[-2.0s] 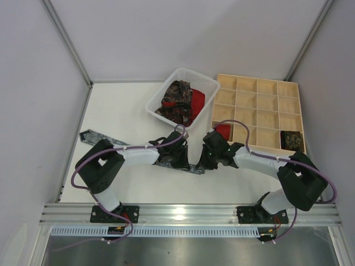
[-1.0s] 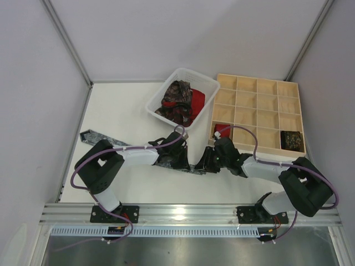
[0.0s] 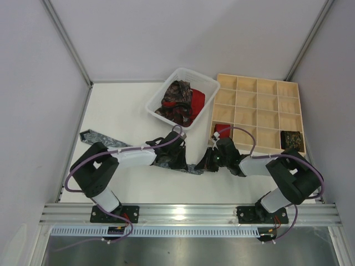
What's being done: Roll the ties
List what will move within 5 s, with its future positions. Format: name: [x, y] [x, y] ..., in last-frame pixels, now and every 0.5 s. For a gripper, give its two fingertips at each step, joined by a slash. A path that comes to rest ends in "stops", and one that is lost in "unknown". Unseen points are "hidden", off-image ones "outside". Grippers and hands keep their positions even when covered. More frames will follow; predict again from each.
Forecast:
grey patterned tie: [138, 153] [138, 153] [138, 153] [138, 153] [139, 154] [139, 154] [139, 154] [140, 154] [144, 155] stops
robot's left gripper: [187, 169]/[187, 169] [191, 168]/[191, 168] [192, 169]/[192, 169] [194, 168]/[194, 168] [194, 168]/[194, 168] [194, 168]/[194, 168] [194, 168]/[194, 168] [194, 169]/[194, 169] [191, 171]/[191, 171] [201, 175]/[201, 175] [201, 176]/[201, 176]
robot's right gripper: [196, 168]/[196, 168] [195, 168]/[195, 168] [196, 168]/[196, 168] [197, 163]/[202, 164] [203, 167]/[212, 170] [199, 166]/[206, 169] [199, 169]/[202, 170] [202, 170]/[203, 171] [208, 175]/[209, 175] [208, 178]/[210, 178] [203, 176]/[205, 177]

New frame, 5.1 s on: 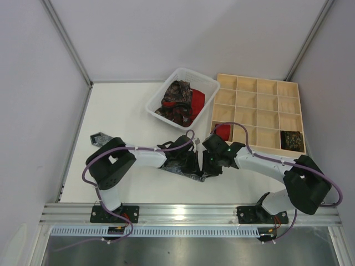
robot's left gripper: [201, 176]/[201, 176] [200, 175]/[200, 175] [190, 170]/[190, 170] [190, 170]/[190, 170] [190, 170]/[190, 170] [190, 170]/[190, 170] [189, 170]/[189, 170] [189, 170]/[189, 170] [188, 171]/[188, 171] stops
robot's right gripper: [202, 176]/[204, 176] [201, 175]/[201, 176] [199, 176]/[199, 176] [195, 175]/[197, 175] [193, 175]/[197, 175] [191, 173]/[196, 173] [192, 173]/[197, 173] [193, 172]/[197, 173] [192, 172]/[197, 173] [193, 172]/[196, 173] [194, 174]/[194, 174]

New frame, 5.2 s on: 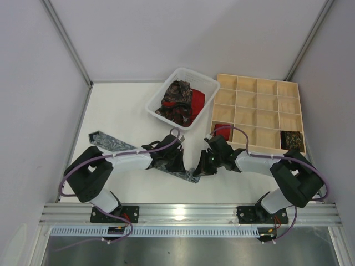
robot's left gripper: [185, 171]/[185, 171] [187, 169]/[187, 169] [187, 173]/[187, 173] [186, 174]/[186, 174] [186, 175]/[186, 175] [183, 176]/[183, 176] [184, 175]/[184, 175] [183, 175]/[183, 175] [180, 175]/[182, 175] [174, 172]/[177, 172] [171, 171]/[174, 171]
robot's right gripper: [194, 174]/[194, 174] [191, 175]/[191, 175] [191, 175]/[191, 175] [187, 170]/[200, 165] [186, 186]/[199, 175] [184, 184]/[196, 172] [185, 186]/[195, 173] [184, 185]/[193, 174] [184, 184]/[191, 175] [184, 183]/[191, 175] [186, 181]/[189, 177]

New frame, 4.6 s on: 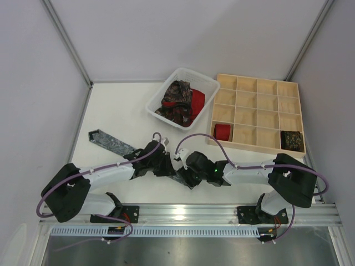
robot's left gripper: [173, 173]/[175, 173] [170, 171]/[173, 171] [167, 171]/[170, 171] [157, 169]/[162, 168] [153, 167]/[158, 165] [153, 168]/[159, 166] [155, 169]/[160, 167] [170, 166]/[172, 166] [180, 169]/[182, 169] [184, 171]/[186, 171] [182, 180]/[185, 180]
robot's right gripper: [184, 183]/[190, 175] [184, 184]/[190, 176] [182, 186]/[190, 177] [184, 184]/[190, 177] [184, 183]/[187, 180] [183, 188]/[194, 176] [180, 176]/[194, 166] [197, 179]/[197, 179] [192, 178]/[192, 178] [190, 181]/[190, 181] [186, 180]/[186, 180]

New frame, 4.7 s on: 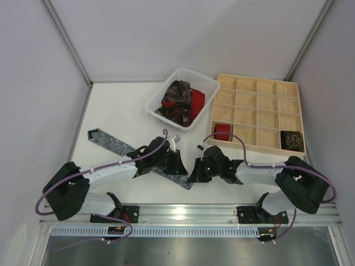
grey patterned tie: [136, 157] [135, 157] [133, 156] [132, 155] [131, 154] [130, 154] [131, 154] [133, 155] [134, 155] [138, 156] [155, 163]
robot's left gripper: [185, 173]/[187, 173] [181, 181]/[183, 181] [180, 181]/[182, 181] [179, 178]/[181, 178] [179, 176]/[181, 176] [178, 176]/[180, 176] [178, 175]/[180, 175] [178, 177]/[180, 177] [179, 175]/[181, 175] [178, 174]/[180, 174] [189, 177]/[190, 177]
robot's right gripper: [188, 181]/[188, 181] [187, 180]/[187, 180] [188, 183]/[197, 185] [183, 182]/[191, 188] [183, 178]/[189, 183] [182, 177]/[185, 180] [185, 179]/[185, 180] [186, 181]/[188, 182] [181, 178]/[187, 181] [190, 179]/[190, 180] [211, 189]/[211, 189]

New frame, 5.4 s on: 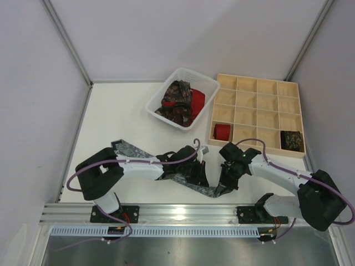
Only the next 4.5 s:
robot's left gripper: [208, 185]/[208, 186] [211, 191]/[211, 191] [210, 192]/[211, 192] [204, 189]/[204, 190] [193, 185]/[194, 185] [194, 184]/[195, 184] [193, 184]/[194, 184] [186, 180]/[188, 180] [190, 177]/[191, 178] [198, 181]/[199, 182]
robot's right gripper: [217, 194]/[217, 194] [216, 194]/[216, 194] [208, 191]/[212, 192] [207, 192]/[207, 192] [204, 191]/[204, 191] [197, 188]/[203, 189] [197, 187]/[201, 188] [195, 186]/[200, 187] [199, 185]/[199, 185] [199, 185]/[200, 186]

